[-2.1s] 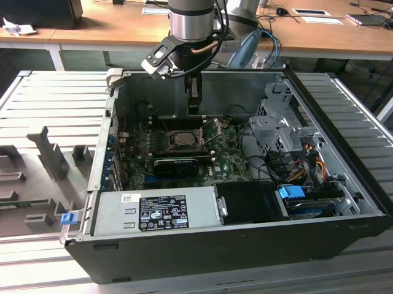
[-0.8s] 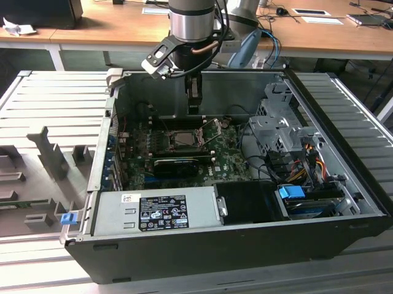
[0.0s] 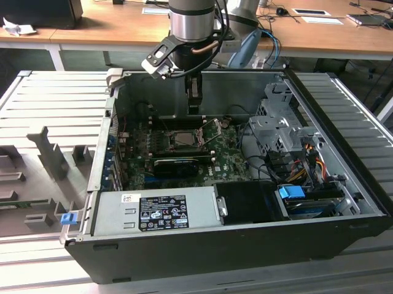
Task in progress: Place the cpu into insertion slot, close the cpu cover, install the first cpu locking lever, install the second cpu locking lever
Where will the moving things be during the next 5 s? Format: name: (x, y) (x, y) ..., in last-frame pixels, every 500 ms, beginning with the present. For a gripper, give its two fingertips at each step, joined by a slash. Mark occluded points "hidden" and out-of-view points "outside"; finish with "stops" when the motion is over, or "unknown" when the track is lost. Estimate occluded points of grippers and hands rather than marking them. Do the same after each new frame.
gripper: (196, 119)/(196, 119) (196, 119)/(196, 119) (196, 118)/(196, 118) (198, 118)/(198, 118) (204, 118)/(204, 118) (208, 118)/(208, 118) (210, 118)/(210, 118) (212, 118)/(212, 118) (214, 118)/(214, 117) (216, 117)/(216, 117) (221, 120)/(221, 120)

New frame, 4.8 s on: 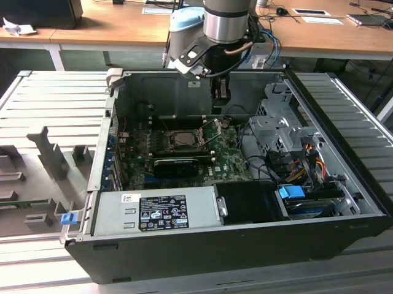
metal CPU socket cover: (209, 132) (209, 132) (209, 132) (209, 132) (208, 132) (203, 131) (194, 134) (186, 137) stops
gripper: (219, 118)/(219, 118) (225, 122)/(225, 122) (229, 126)/(229, 126) (232, 129)/(232, 129) (229, 131)/(228, 131) (220, 131)/(220, 131) (208, 132)/(208, 132) (198, 135)/(198, 135) (192, 138)/(192, 138) (189, 139)/(189, 139) (189, 139)/(189, 139)

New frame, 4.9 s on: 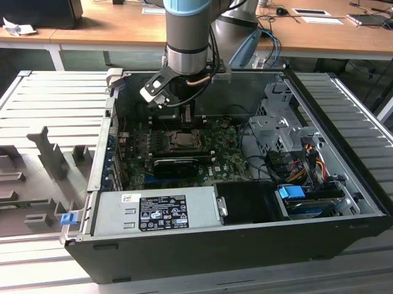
gripper: (189, 139)/(189, 139) (188, 136)/(188, 136) (189, 125)/(189, 125) (188, 124)/(188, 124) stops

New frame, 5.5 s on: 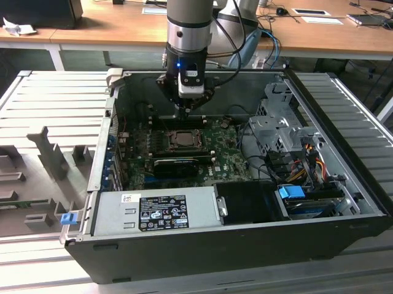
gripper: (185, 125)/(185, 124) (185, 125)/(185, 125) (185, 125)/(185, 125) (184, 125)/(183, 125) (179, 122)/(179, 122) (178, 124)/(178, 124) (178, 124)/(177, 124) (178, 124)/(178, 124) (175, 124)/(175, 125) (164, 126)/(164, 126) (156, 127)/(155, 127)

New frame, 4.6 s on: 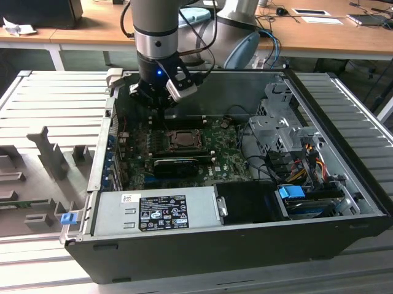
metal CPU locking lever: (165, 126) (165, 126) (165, 126) (165, 126) (165, 126) (172, 125) (181, 125) stops
gripper: (163, 126)/(163, 126) (155, 128)/(154, 128) (154, 127)/(153, 127) (153, 124)/(153, 124) (155, 123)/(155, 123) (168, 122)/(167, 122) (177, 122)/(177, 122) (180, 122)/(179, 122) (181, 126)/(181, 126) (183, 127)/(182, 127) (184, 127)/(184, 127)

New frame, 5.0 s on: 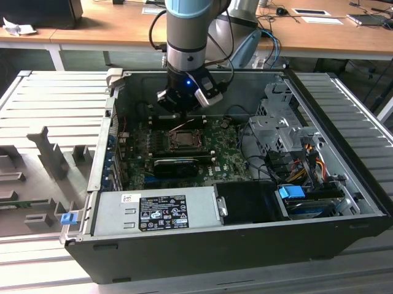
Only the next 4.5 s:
gripper: (184, 127)/(184, 127) (186, 127)/(186, 127) (188, 129)/(188, 129) (190, 130)/(190, 130) (190, 131)/(190, 131) stops

